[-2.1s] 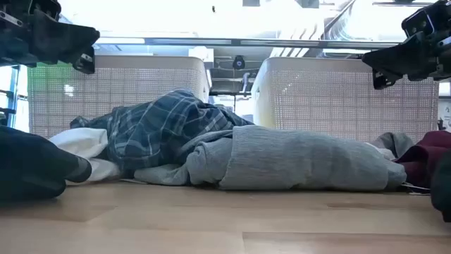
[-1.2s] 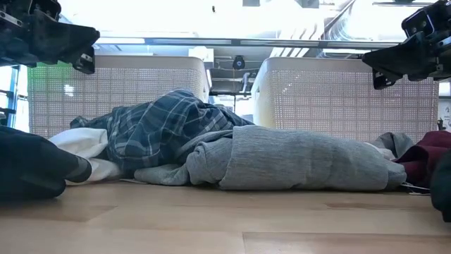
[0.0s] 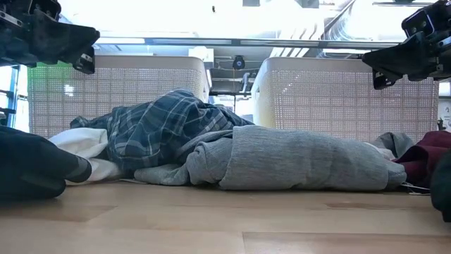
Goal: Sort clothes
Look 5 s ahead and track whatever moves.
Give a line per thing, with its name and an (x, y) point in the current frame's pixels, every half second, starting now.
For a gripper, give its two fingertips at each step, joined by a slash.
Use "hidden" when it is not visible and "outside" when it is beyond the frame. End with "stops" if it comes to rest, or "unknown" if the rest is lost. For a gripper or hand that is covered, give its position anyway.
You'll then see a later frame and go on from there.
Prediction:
black garment: (444, 187) (444, 187) (444, 187) (444, 187) (444, 187) (448, 200) (367, 89) (294, 11) hidden hidden hidden
robot's left gripper: (99, 36)/(96, 35) (99, 31)/(96, 30) (98, 21)/(96, 19) (98, 15)/(95, 12) (98, 15)/(95, 12) (97, 14)/(96, 13) (97, 18)/(97, 18) (92, 9)/(92, 8) (91, 6)/(91, 6) (91, 4)/(91, 4) (102, 12)/(102, 12)
robot's right gripper: (362, 62)/(362, 62) (362, 61)/(362, 61) outside outside outside/(428, 87) outside outside (298, 23)/(298, 23) (318, 116)/(318, 115) (324, 138)/(327, 138) (320, 79)/(327, 79)

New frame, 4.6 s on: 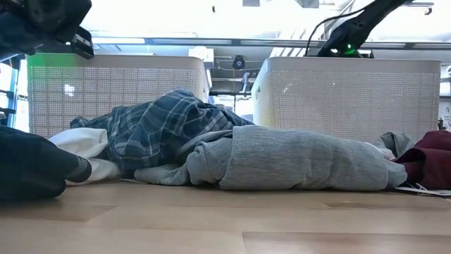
pale pink garment: (370, 155) (370, 155) (370, 155) (372, 156) (328, 125) (286, 81) (276, 64) (271, 61) (256, 58) (206, 49) (175, 44)
robot's left gripper: (91, 4)/(91, 3) (105, 15)/(105, 15) (110, 22)/(110, 22) (106, 21)/(106, 21) outside outside outside (272, 22)/(274, 19) (270, 19)/(270, 19) outside (172, 83)/(172, 83)
robot's right gripper: (328, 135)/(333, 135) (313, 57)/(319, 59) (303, 14)/(300, 23) (354, 157)/(360, 154) (324, 128)/(325, 128) (284, 44)/(284, 44) (268, 5)/(268, 5) outside outside outside outside

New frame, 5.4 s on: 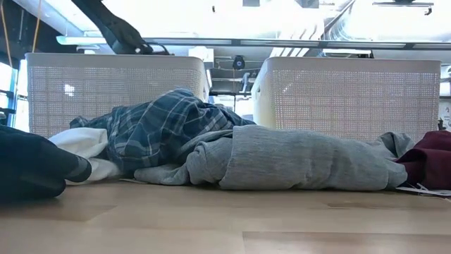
maroon garment: (430, 161) (430, 161) (430, 161) (430, 161) (382, 106) (335, 51) (314, 26) (333, 47) hidden hidden hidden
robot's left gripper: (150, 141)/(150, 141) (155, 117)/(158, 119) (178, 40)/(178, 35) (184, 4)/outside (177, 6)/(168, 3) (177, 28)/(170, 27) (191, 24)/(180, 18) outside stops
robot's right gripper: outside (346, 27)/(345, 38) outside outside outside (350, 16)/(350, 16) outside (323, 33)/(323, 33) (326, 104)/(326, 104) (331, 90)/(336, 89) (330, 18)/(331, 24)

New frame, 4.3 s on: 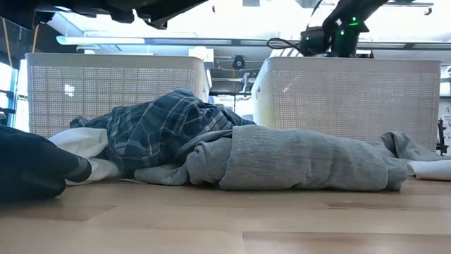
white garment with tag: (433, 169) (433, 169) (433, 169) (433, 168) (390, 136) (309, 72) (275, 47) (271, 45) (264, 38) (187, 18) hidden
robot's left gripper: outside outside outside outside outside outside outside (253, 13)/(247, 9) outside outside (149, 64)/(149, 64)
robot's right gripper: (331, 113)/(334, 113) (318, 42)/(322, 44) (420, 61)/(416, 68) outside (408, 157)/(408, 156) (282, 25)/(283, 26) (273, 23)/(273, 24) (272, 24)/(272, 25) (278, 20)/(280, 32) (292, 42)/(296, 54) (291, 41)/(295, 53)

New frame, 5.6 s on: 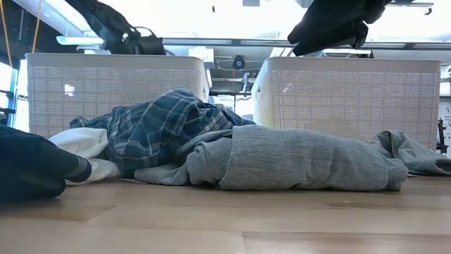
white garment: (83, 156) (83, 156) (83, 156) (83, 156) (83, 156) (83, 156) (83, 156) (80, 159) (86, 161) (142, 70) (159, 21)
robot's left gripper: (141, 124)/(142, 125) (139, 119)/(145, 118) (158, 20)/(156, 12) outside (99, 4)/(89, 1) (109, 6)/(102, 1) (144, 48)/(137, 47) (71, 153)/(47, 155) (66, 173)/(63, 173) outside outside
robot's right gripper: (290, 43)/(294, 54) (291, 44)/(295, 54) (290, 44)/(295, 54) (290, 44)/(295, 54) (290, 48)/(294, 58) (344, 31)/(332, 49) (330, 98)/(316, 105) (317, 96)/(307, 103) (306, 92)/(300, 99) (278, 73)/(282, 78) (274, 71)/(280, 75)

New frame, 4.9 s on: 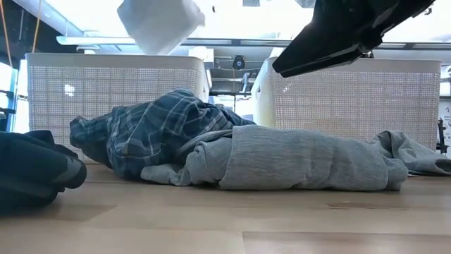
blue plaid garment: (162, 134) (162, 134) (162, 134) (162, 134) (162, 134) (162, 134) (157, 139) (159, 123) (201, 65) (289, 35) (335, 32)
robot's left gripper: outside (154, 62)/(154, 62) (142, 116)/(142, 117) (146, 100)/(151, 101) (167, 25)/(168, 22) outside outside outside outside stops
robot's right gripper: (275, 70)/(281, 75) (234, 57)/(239, 66) (213, 67)/(219, 76) (212, 64)/(217, 73) outside/(187, 8) (179, 30)/(189, 37) (162, 140)/(175, 135) (168, 147)/(170, 146) outside outside outside

